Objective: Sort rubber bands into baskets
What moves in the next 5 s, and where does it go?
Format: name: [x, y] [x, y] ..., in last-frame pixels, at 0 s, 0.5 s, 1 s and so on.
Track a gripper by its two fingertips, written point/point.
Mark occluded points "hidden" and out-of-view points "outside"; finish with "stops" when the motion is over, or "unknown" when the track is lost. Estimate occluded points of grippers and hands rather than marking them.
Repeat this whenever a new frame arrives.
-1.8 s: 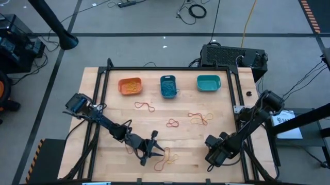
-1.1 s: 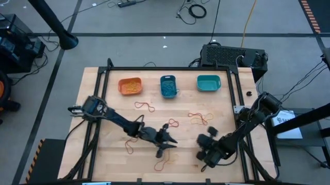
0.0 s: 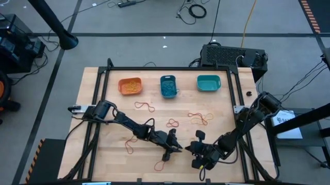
yellow rubber band: [186, 149] [186, 149] [186, 149] [188, 145] [181, 148] [162, 115] hidden [133, 87] hidden hidden [133, 87]
robot's left gripper: [182, 148]/[182, 152] [184, 149]/[184, 152] [184, 152]/[183, 155] [184, 151]/[184, 151] [182, 146]/[182, 146] [157, 100]/[157, 100] [125, 75]/[125, 75] [126, 80]/[127, 80] [132, 93]/[132, 93] [129, 82]/[129, 83] [127, 84]/[127, 84]
robot's right gripper: [185, 148]/[185, 148] [185, 148]/[185, 148] [185, 147]/[185, 147] [185, 147]/[185, 147] [184, 147]/[185, 144] [183, 145]/[184, 139] [181, 139]/[182, 134] [180, 138]/[182, 133] stops

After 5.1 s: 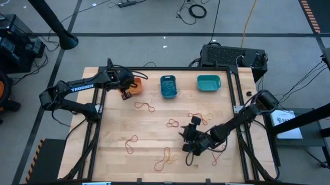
yellow rubber band: [202, 119] [202, 119] [202, 119] [202, 119] [202, 119] hidden hidden hidden [184, 127] [177, 136] [175, 139]
red rubber band: [199, 118] [199, 118] [199, 118] [199, 118] [199, 118] [199, 118] [198, 118] [194, 117] [188, 119] [184, 121] [184, 122]
robot's left gripper: [126, 84]/[127, 85] [122, 78]/[123, 81] [138, 88]/[139, 91] [152, 116]/[151, 119] [162, 132]/[161, 136] [164, 134]/[163, 138] [164, 134]/[163, 138] [164, 134]/[163, 138] [164, 133]/[163, 137] [167, 130]/[166, 135] [175, 136]/[173, 140]
robot's right gripper: [179, 132]/[181, 127] [177, 120]/[179, 115] [178, 121]/[180, 117] [182, 137]/[182, 132] [191, 122]/[194, 118] [192, 124]/[195, 120] [193, 122]/[193, 122] [188, 117]/[188, 117] [180, 125]/[180, 125] [175, 134]/[175, 134] [174, 137]/[174, 137]

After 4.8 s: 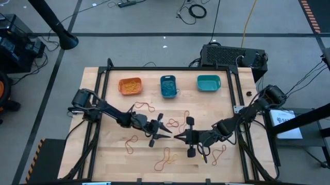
yellow rubber band: [175, 139] [175, 139] [175, 138] [164, 127] [147, 105] [137, 92] [133, 89] [132, 88] [131, 87] hidden [131, 85]
robot's left gripper: [172, 133]/[171, 137] [177, 138]/[176, 142] [176, 140]/[176, 140] [168, 129]/[168, 129] [145, 98]/[145, 98] [134, 84]/[134, 84] [129, 83]/[129, 83] [129, 84]/[129, 85] [125, 79]/[127, 84] [140, 98]/[140, 103] [163, 145]/[160, 150]
robot's right gripper: [174, 137]/[174, 137] [174, 137]/[174, 137] [175, 137]/[175, 137] [178, 137]/[178, 134] [178, 137]/[178, 134] [178, 137]/[178, 134] [178, 137]/[178, 134] [178, 137]/[178, 134] [178, 138]/[178, 134] [179, 141]/[179, 138] [182, 150]/[182, 146]

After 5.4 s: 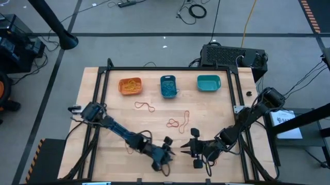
yellow rubber band: [171, 159] [171, 159] [171, 159] [168, 157] [159, 150] hidden hidden [130, 87] [129, 87] [129, 87] hidden
robot's left gripper: [175, 155]/[172, 160] [173, 148]/[170, 152] [170, 149]/[169, 151] [170, 153]/[170, 153] [160, 139]/[160, 140] [139, 104]/[139, 104] [125, 83]/[125, 83] [126, 77]/[126, 77] [127, 77]/[127, 79] [135, 81]/[135, 84] [141, 116]/[141, 118]
robot's right gripper: [181, 151]/[181, 147] [182, 151]/[181, 147] [182, 151]/[181, 147] [181, 151]/[181, 147] [182, 151]/[181, 148] [182, 151]/[181, 147] [181, 152]/[181, 148] [180, 150]/[181, 147] [176, 154]/[176, 151] [174, 150]/[175, 147] [170, 133]/[171, 130]

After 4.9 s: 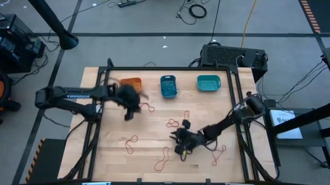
robot's left gripper: [141, 109]/[141, 111] [142, 133]/[142, 136] [142, 129]/[142, 132] [137, 121]/[138, 124] [136, 122]/[136, 125] [137, 126]/[137, 129] stops
robot's right gripper: [170, 136]/[171, 133] [176, 122]/[177, 120] [177, 123]/[178, 120] [175, 124]/[176, 123] [187, 105]/[187, 105] [207, 84]/[207, 84] [213, 79]/[213, 79] [213, 73]/[213, 73] [211, 81]/[211, 81] [208, 83]/[212, 81] [187, 95]/[189, 92]

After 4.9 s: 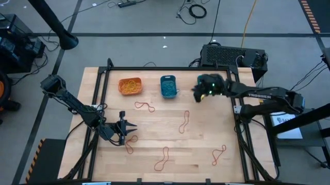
red rubber band: [162, 159] [162, 159] [162, 159] [162, 159] [163, 159] [171, 147] [187, 118] [200, 95] hidden hidden hidden
robot's right gripper: [192, 89]/[194, 87] [174, 127]/[174, 122] [165, 155]/[163, 150] [163, 162]/[161, 157] [166, 158]/[166, 158] [163, 138]/[163, 138] [184, 103]/[184, 103] [207, 76]/[207, 76] [212, 72]/[213, 72] [212, 81]/[212, 81] [206, 79]/[206, 79]

